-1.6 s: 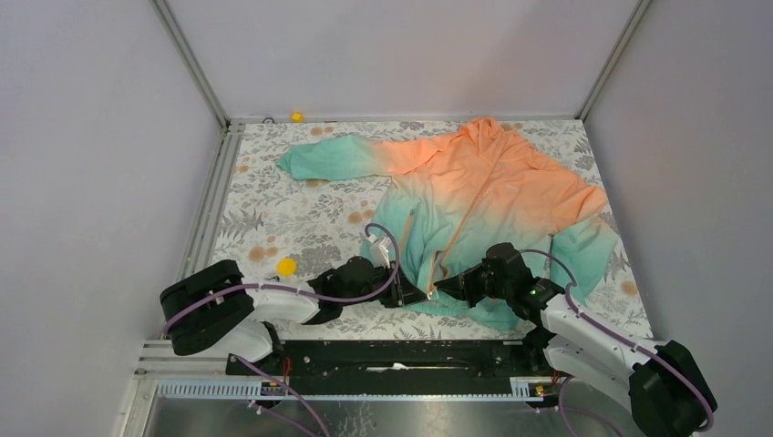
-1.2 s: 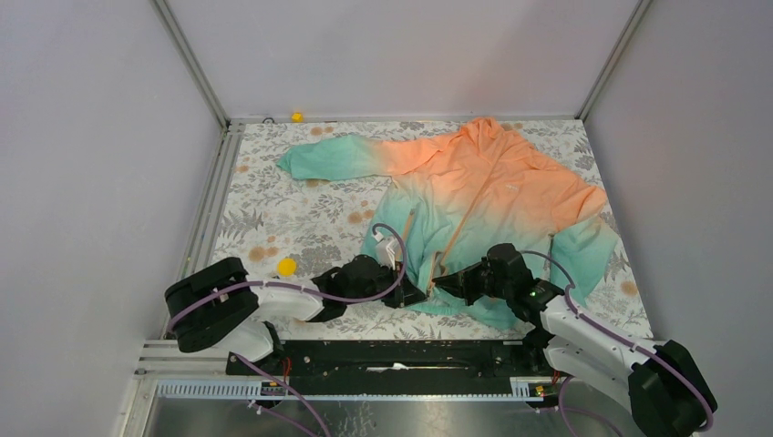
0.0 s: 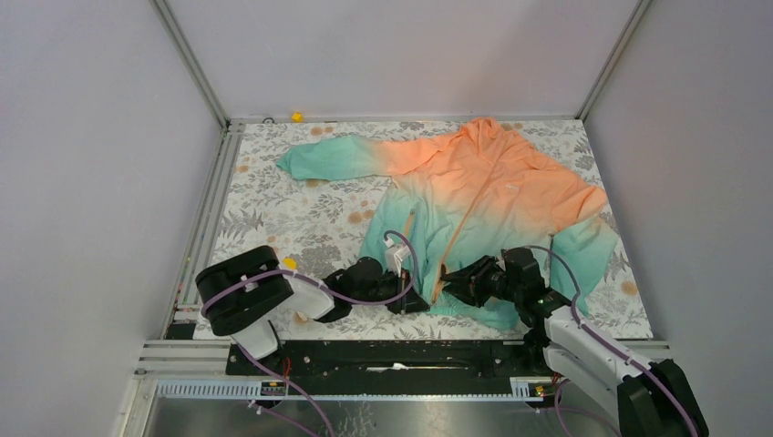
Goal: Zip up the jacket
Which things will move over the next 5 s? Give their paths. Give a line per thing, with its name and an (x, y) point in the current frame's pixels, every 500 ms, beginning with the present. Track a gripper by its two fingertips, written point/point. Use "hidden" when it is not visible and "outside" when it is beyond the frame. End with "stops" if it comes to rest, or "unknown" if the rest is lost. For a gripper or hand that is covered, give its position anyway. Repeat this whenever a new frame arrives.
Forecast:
robot's left gripper: (429, 307)/(429, 307) (426, 316)/(427, 316) (425, 317)/(425, 317) (425, 317)/(425, 317) (426, 317)/(426, 317) (426, 317)/(426, 317) (426, 318)/(426, 318) (435, 308)/(436, 308) (430, 322)/(430, 322) (428, 328)/(428, 328) (427, 329)/(427, 329)
robot's right gripper: (441, 277)/(443, 286) (439, 282)/(459, 290) (433, 320)/(446, 319) (428, 310)/(434, 310) (425, 308)/(431, 309) (426, 309)/(431, 309) (432, 311)/(432, 311) (443, 297)/(443, 297) (437, 307)/(445, 308) (434, 327)/(439, 327) (429, 318)/(434, 318)

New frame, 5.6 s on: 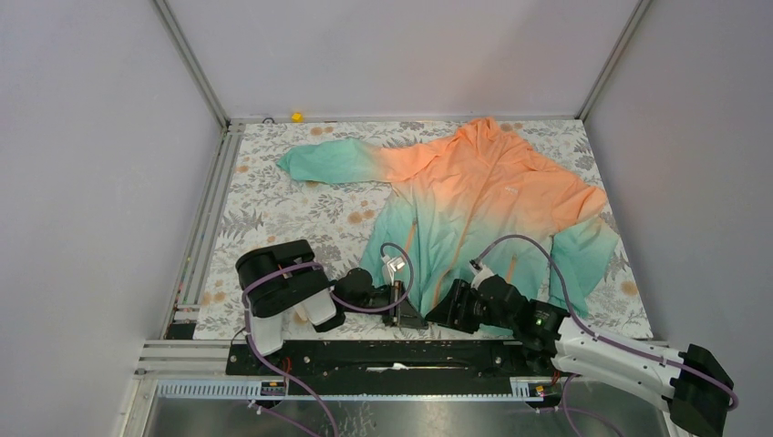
robot's left gripper: (428, 325)/(428, 325) (430, 323)/(430, 323) (430, 323)/(430, 323) (428, 315)/(428, 315) (420, 307)/(421, 307) stops
robot's right gripper: (426, 317)/(437, 322) (424, 317)/(434, 326) (427, 312)/(433, 321) (427, 315)/(437, 315) (422, 296)/(440, 275) (424, 322)/(424, 296) (422, 315)/(421, 298) (419, 314)/(418, 297) (419, 312)/(418, 298) (419, 309)/(419, 296) (418, 306)/(418, 296)

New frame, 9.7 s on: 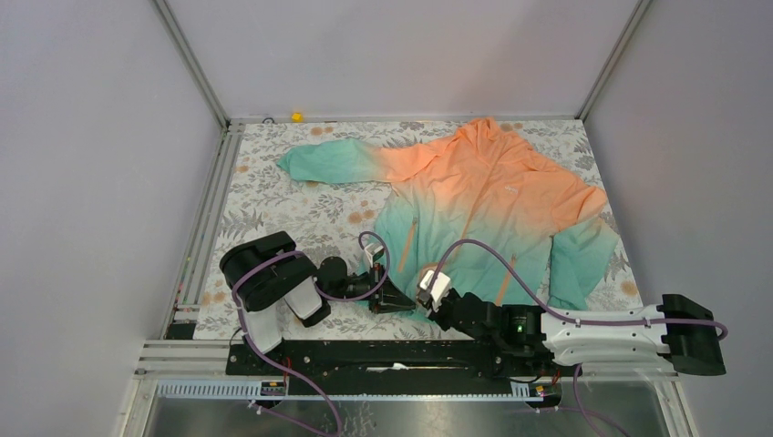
robot's left gripper: (415, 306)/(416, 305) (416, 305)/(416, 305) (415, 307)/(415, 307) (414, 308)/(415, 308) (414, 309)/(414, 309) (414, 311)/(414, 310) (414, 312)/(414, 311) (414, 304)/(415, 304) (404, 289)/(405, 289) (391, 294)/(391, 295) (384, 300)/(385, 300)
robot's right gripper: (419, 299)/(420, 299) (420, 297)/(420, 297) (420, 299)/(420, 299) (417, 302)/(419, 300) (417, 302)/(418, 302) (415, 302)/(415, 302) (416, 302)/(416, 302) (417, 295)/(417, 295) (414, 280)/(414, 280) (425, 261)/(425, 261) (456, 222)/(456, 222)

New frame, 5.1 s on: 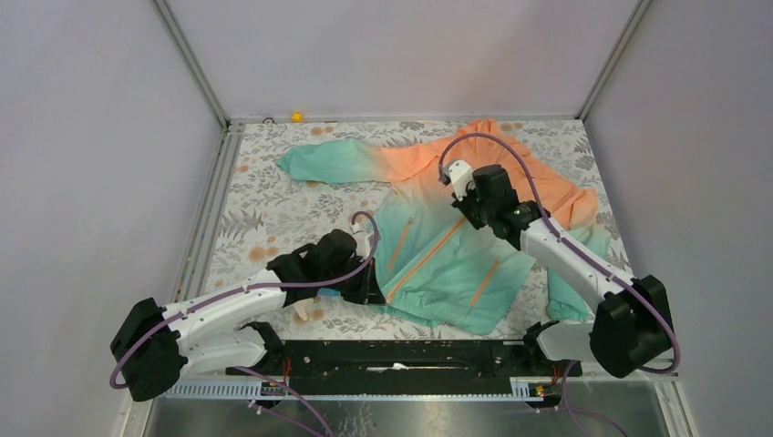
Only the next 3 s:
robot's left gripper: (383, 302)/(384, 302) (383, 310)/(384, 310) (382, 313)/(383, 313) (381, 307)/(388, 308) (374, 292)/(395, 295) (360, 233)/(390, 243) (244, 168)/(275, 184)
robot's right gripper: (470, 208)/(470, 208) (511, 160)/(511, 160) (531, 124)/(531, 124) (514, 127)/(540, 118) (481, 138)/(516, 141) (513, 182)/(547, 185) (557, 184)/(595, 183)

